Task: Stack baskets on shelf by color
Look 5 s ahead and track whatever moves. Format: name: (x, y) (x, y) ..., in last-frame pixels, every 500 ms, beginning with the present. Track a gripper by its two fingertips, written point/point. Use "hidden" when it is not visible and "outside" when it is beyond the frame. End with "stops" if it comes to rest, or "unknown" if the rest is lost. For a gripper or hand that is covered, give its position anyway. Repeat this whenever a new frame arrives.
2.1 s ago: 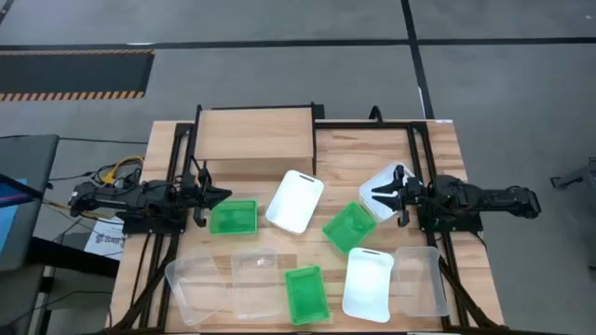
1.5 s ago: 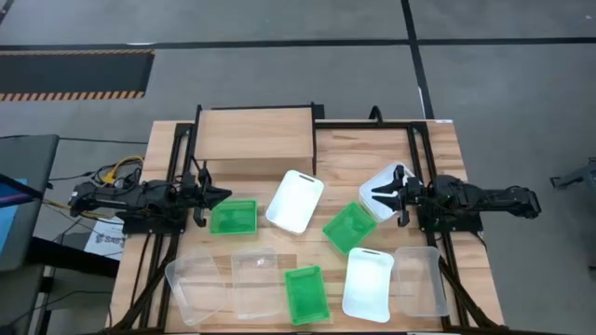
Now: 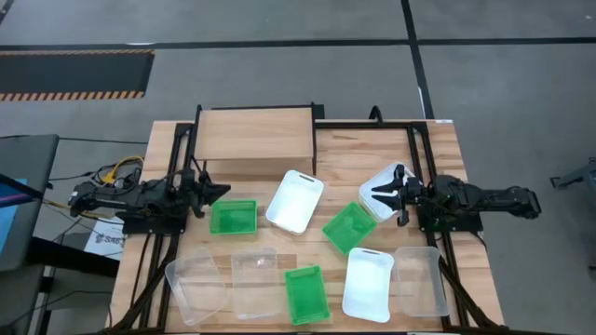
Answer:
white plastic basket: (294, 202) (294, 202) (294, 202) (294, 202) (294, 202) (294, 202) (302, 208) (311, 211) (317, 184) (303, 122) (293, 117)
robot's left gripper: (231, 187)/(231, 187) (217, 162)/(215, 164) (244, 153)/(244, 157) (266, 170)/(272, 175) (270, 197)/(283, 203) (271, 202)/(282, 207) (281, 208)/(281, 208) (291, 213)/(291, 213) (294, 193)/(294, 193) (278, 125)/(278, 125) (267, 121)/(267, 121)

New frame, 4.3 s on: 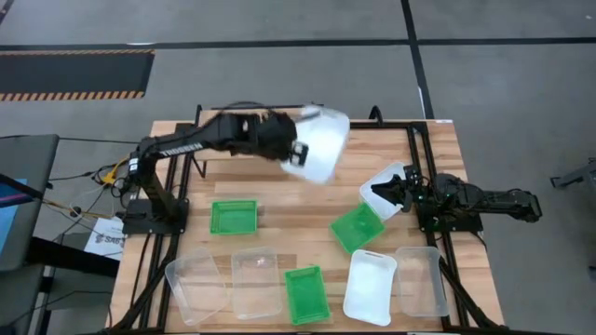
white plastic basket: (316, 144) (295, 114) (291, 121) (292, 124) (294, 123) stops
white plastic basket: (388, 192) (388, 192) (388, 192) (388, 192) (388, 192) (388, 192) (388, 192) (388, 192) (376, 199) (359, 207) (357, 207)
green plastic basket: (357, 228) (357, 228) (357, 228) (357, 228) (357, 228) (357, 228) (357, 228) (357, 228) (342, 236) (320, 248) (319, 248)
robot's left gripper: (291, 147)/(291, 147) (265, 120)/(265, 120) (273, 131)/(273, 131) (271, 127)/(271, 127) (273, 125)/(273, 125) (275, 127)/(281, 128) (274, 126)/(283, 128) (278, 134)/(286, 138) (264, 122)/(272, 125) (254, 115)/(261, 119) (267, 125)/(274, 130)
robot's right gripper: (372, 190)/(371, 187) (372, 190)/(371, 187) (372, 190)/(371, 187) (372, 190)/(371, 187) (372, 190)/(371, 187) (373, 190)/(371, 186) (379, 183)/(379, 179) (378, 190)/(380, 188) (362, 210)/(363, 209) (317, 216)/(317, 216) (355, 191)/(355, 191)

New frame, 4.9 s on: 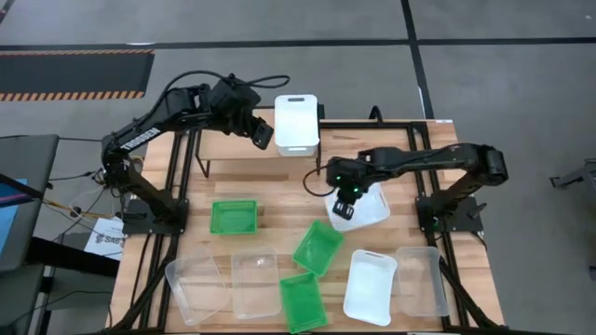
white plastic basket: (358, 207) (357, 207) (340, 204) (321, 202) (317, 201) (318, 201) (319, 201) (320, 203) (317, 207) stops
robot's left gripper: (265, 123)/(272, 129) (277, 131)/(284, 137) (284, 146)/(290, 152) (281, 161)/(287, 167) (278, 174)/(284, 180) (285, 181)/(291, 187) (288, 185)/(294, 191) (286, 207)/(293, 212) (285, 212)/(292, 217) (283, 194)/(292, 198) (288, 181)/(295, 187)
robot's right gripper: (341, 200)/(341, 200) (395, 184)/(395, 184) (376, 199)/(377, 198) (344, 196)/(344, 196) (353, 198)/(353, 198) (361, 185)/(362, 185) (360, 184)/(361, 184) (359, 186)/(360, 185) (342, 186)/(342, 186) stops

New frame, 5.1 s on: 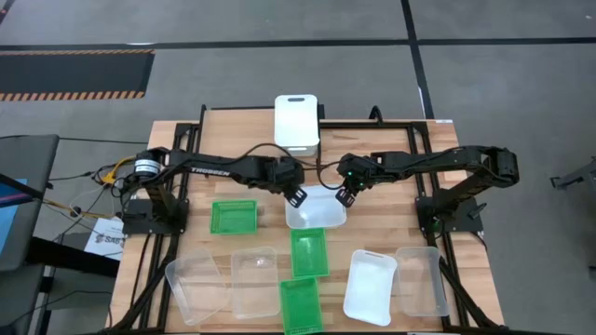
white plastic basket: (316, 207) (316, 207) (316, 211) (324, 207) (329, 189) (332, 145) (318, 99) (295, 94) (296, 107) stops
robot's left gripper: (289, 182)/(295, 188) (290, 186)/(295, 194) (294, 195)/(294, 195) (302, 188)/(302, 188) (304, 179)/(304, 179) (299, 148)/(300, 148) (284, 123)/(286, 122) (269, 121)/(270, 120) (269, 128)/(270, 127) stops
robot's right gripper: (342, 186)/(343, 186) (342, 186)/(343, 186) (342, 187)/(343, 186) (349, 181)/(349, 181) (366, 149)/(367, 149) (373, 142)/(374, 142) (370, 145)/(371, 145) stops

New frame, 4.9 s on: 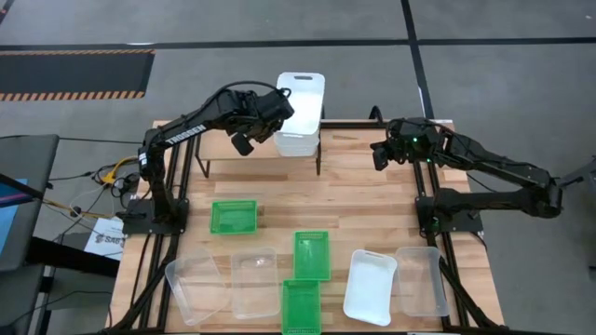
white plastic basket: (300, 108) (296, 115) (296, 122) stops
green plastic basket: (234, 217) (234, 217) (234, 217) (234, 217) (234, 217) (234, 217) (234, 217) (234, 217) (234, 217) (235, 215) (242, 208)
robot's left gripper: (272, 129)/(274, 128) (271, 136)/(273, 135) (271, 137)/(276, 133) (270, 129)/(277, 125) (262, 140)/(268, 141) (268, 176)/(269, 177) (239, 202)/(247, 211) (223, 199)/(225, 209) (232, 195)/(233, 202) (232, 199)/(233, 202) (232, 194)/(232, 194)
robot's right gripper: (370, 146)/(370, 146) (369, 147)/(370, 146) (369, 147)/(370, 146) (369, 147)/(370, 146) (369, 147)/(370, 146) (372, 156)/(372, 156) (368, 163)/(369, 162) stops

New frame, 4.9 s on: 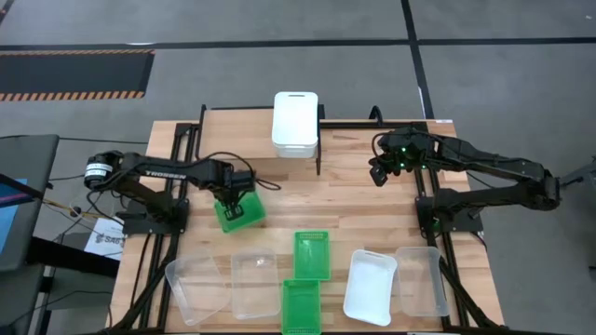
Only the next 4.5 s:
green plastic basket: (239, 210) (253, 197) (254, 171) (255, 145) (254, 130) stops
robot's left gripper: (232, 197)/(232, 197) (240, 187)/(240, 187) (229, 158)/(230, 158) (236, 131)/(236, 131) (238, 130)/(240, 130) (233, 134)/(244, 135) (248, 163)/(257, 168) (288, 187)/(295, 194) (324, 232)/(332, 240) (346, 256)/(356, 263)
robot's right gripper: (368, 163)/(369, 161) (368, 163)/(369, 161) (368, 162)/(370, 160) (368, 162)/(370, 160) (368, 162)/(370, 160) (369, 163)/(371, 161) (370, 172)/(371, 170) (375, 209)/(376, 207) (388, 231)/(388, 229) (399, 217)/(401, 215)

